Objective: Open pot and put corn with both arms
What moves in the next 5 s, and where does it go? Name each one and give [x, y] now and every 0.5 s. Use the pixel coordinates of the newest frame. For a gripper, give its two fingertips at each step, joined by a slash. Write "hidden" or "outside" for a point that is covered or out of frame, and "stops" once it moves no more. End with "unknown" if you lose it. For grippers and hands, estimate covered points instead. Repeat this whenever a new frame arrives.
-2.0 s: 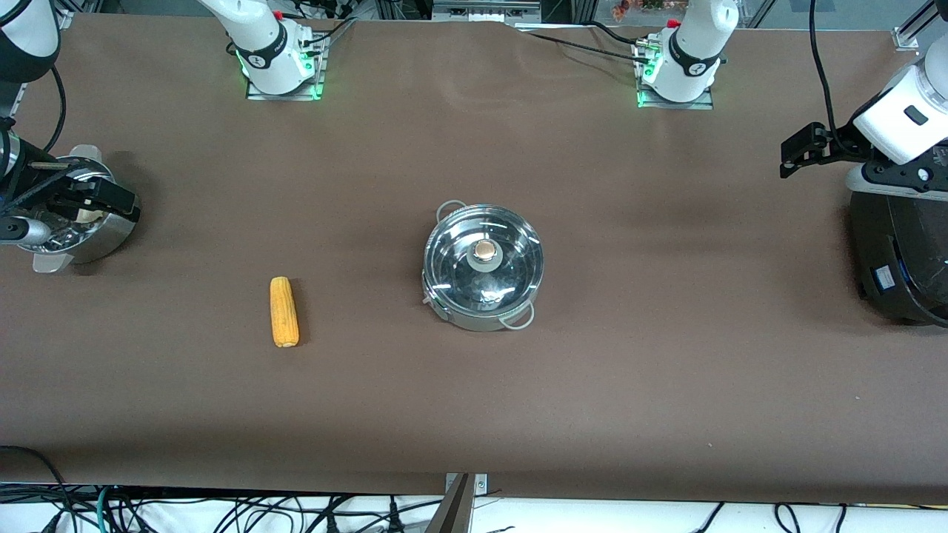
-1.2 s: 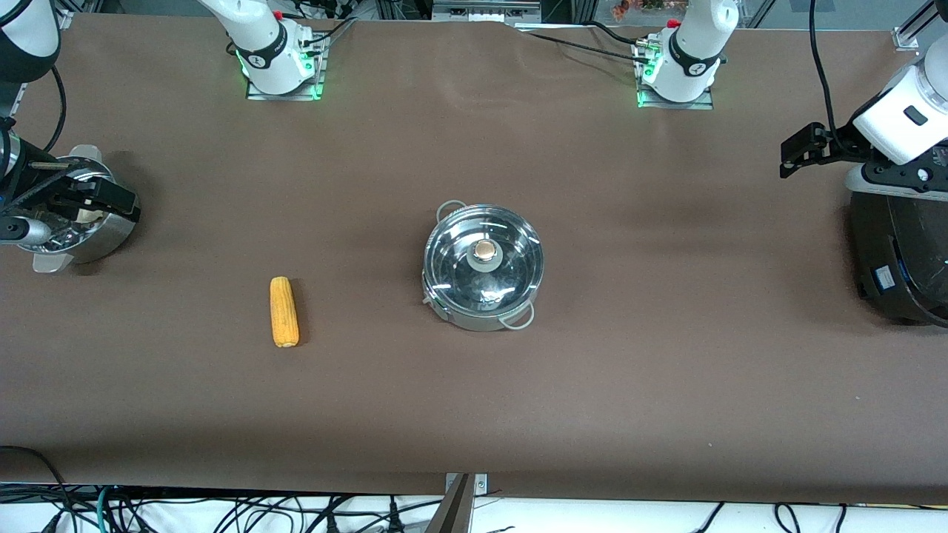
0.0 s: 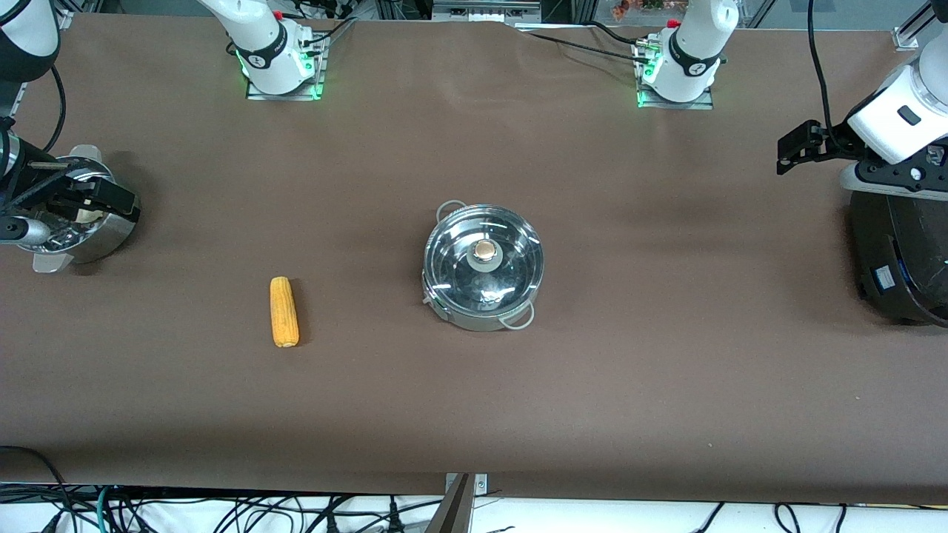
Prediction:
glass pot lid with knob: [483, 261] [483, 261] [483, 261] [483, 261] [483, 261] [483, 261] [483, 261] [483, 261] [489, 256] [501, 247] [568, 252]
robot's left gripper: [781, 168]/[842, 176] [773, 161]/[834, 171] [699, 172]/[753, 189] [575, 212]/[626, 221] [486, 230]/[532, 229] [464, 246]/[509, 244] [464, 248]/[504, 248] [470, 249]/[494, 249] [471, 250]/[495, 250] [478, 236]/[504, 237] [540, 226]/[568, 227]
robot's right gripper: [79, 216]/[135, 217] [79, 216]/[135, 217] [80, 216]/[136, 217] [112, 228]/[167, 227] [161, 258]/[211, 255] [209, 288]/[255, 283] [228, 301]/[272, 296] [239, 317]/[282, 312] [261, 329]/[301, 323] [268, 326]/[307, 320] [269, 326]/[307, 318]

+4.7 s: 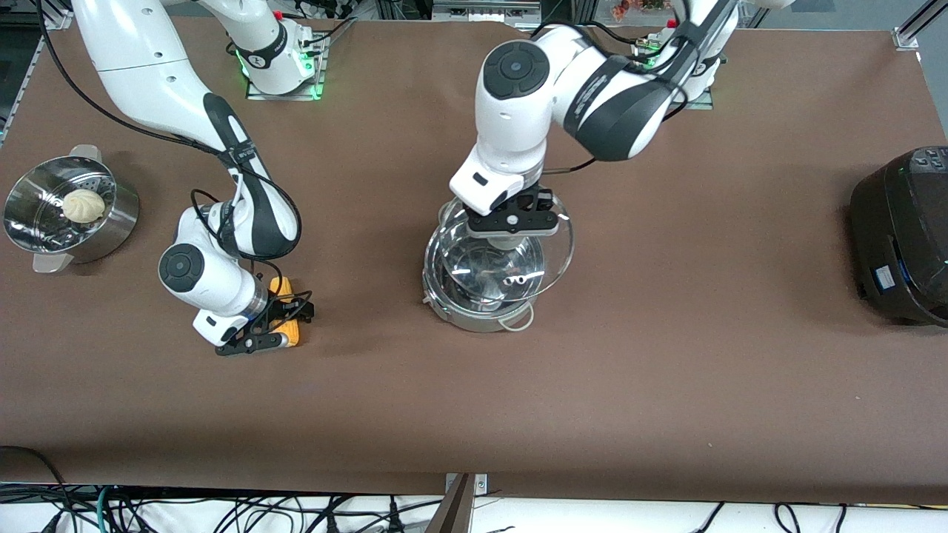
yellow corn cob: [284, 311] [284, 311] [284, 311] [284, 311] [284, 311] [284, 312] [283, 312] [284, 311] [288, 306] [318, 280] [364, 252]
glass pot lid with knob: [505, 244] [602, 256] [682, 267] [696, 276] [676, 279] [664, 276] stops
robot's left gripper: [490, 226]/[517, 225] [578, 235]/[607, 237] [684, 254]/[712, 264] [696, 266]/[720, 277] [666, 268]/[687, 278] [658, 263]/[678, 272] [658, 264]/[677, 274] [657, 262]/[692, 279] [680, 252]/[720, 270] [722, 226]/[770, 243] [774, 181]/[835, 194]
robot's right gripper: [268, 325]/[307, 319] [269, 325]/[307, 317] [270, 323]/[307, 315] [262, 324]/[300, 315] [261, 325]/[299, 315] [268, 324]/[296, 317] [273, 324]/[294, 318] [275, 324]/[291, 320] [283, 317]/[297, 313] [314, 291]/[328, 288] [357, 263]/[373, 262]

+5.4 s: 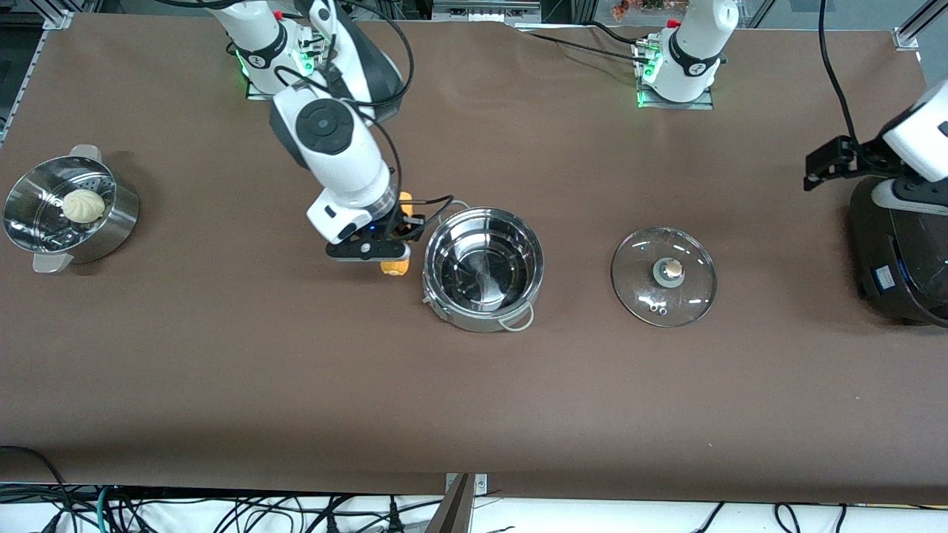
yellow corn cob: [398, 234] [439, 227] [462, 234] [471, 242] [472, 251] [474, 257] [477, 260] [476, 267] [476, 273] stops
robot's left gripper: [807, 184]/[872, 193] [797, 188]/[857, 192] [795, 173]/[854, 176] stops
robot's right gripper: [390, 244]/[406, 244] [430, 235]/[446, 236] [454, 240]/[469, 241] [468, 244]/[483, 245] [465, 257]/[480, 258] [464, 261]/[483, 262] [451, 259]/[493, 262] [449, 258]/[491, 261] [427, 253]/[473, 256] [319, 279]/[371, 280] [219, 292]/[274, 297]

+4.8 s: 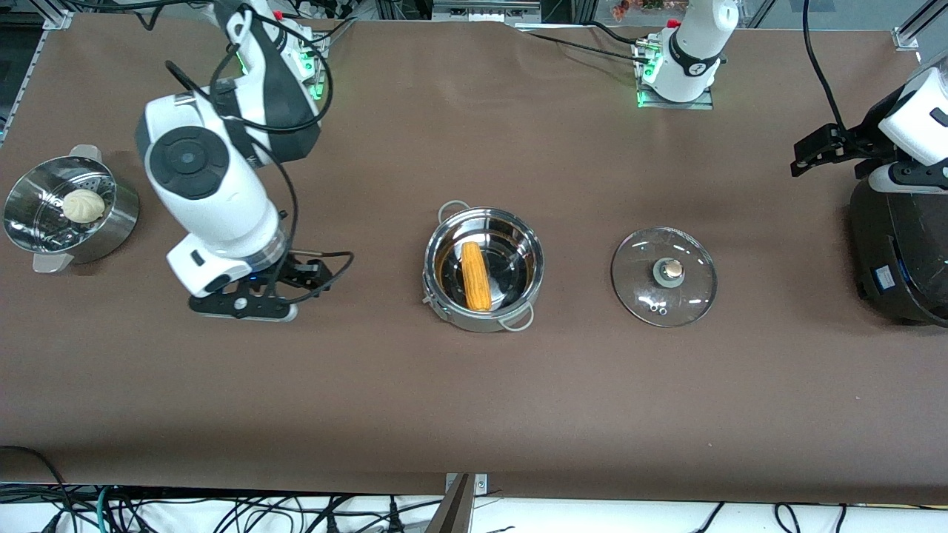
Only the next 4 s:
robot's right gripper: [257, 287]/[311, 292] [148, 291]/[203, 298] [64, 254]/[124, 259] [52, 219]/[109, 221] [64, 216]/[120, 217] [59, 213]/[117, 206] [64, 202]/[123, 199] [64, 197]/[121, 198] [71, 202]/[127, 204]

